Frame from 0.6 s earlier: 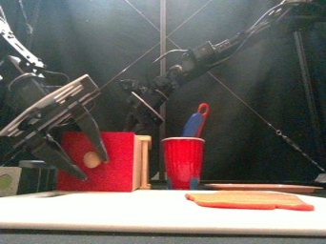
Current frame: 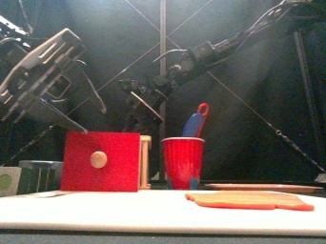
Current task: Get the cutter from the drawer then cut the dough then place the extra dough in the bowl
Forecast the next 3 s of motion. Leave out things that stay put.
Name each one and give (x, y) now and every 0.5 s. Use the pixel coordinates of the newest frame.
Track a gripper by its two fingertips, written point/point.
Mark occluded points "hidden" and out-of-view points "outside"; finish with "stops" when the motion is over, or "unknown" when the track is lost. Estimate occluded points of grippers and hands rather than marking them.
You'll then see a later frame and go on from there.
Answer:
left gripper: (104, 112)/(86, 132) (83, 93)/(75, 113) (77, 86)/(71, 107) (77, 90)/(71, 110) (76, 93)/(71, 112) (77, 95)/(72, 114) (78, 97)/(72, 115)
right gripper: (119, 146)/(124, 148) (117, 115)/(122, 118) (114, 121)/(120, 125) (110, 141)/(115, 144) (123, 145)/(128, 147) (155, 130)/(159, 132) (181, 117)/(185, 119)

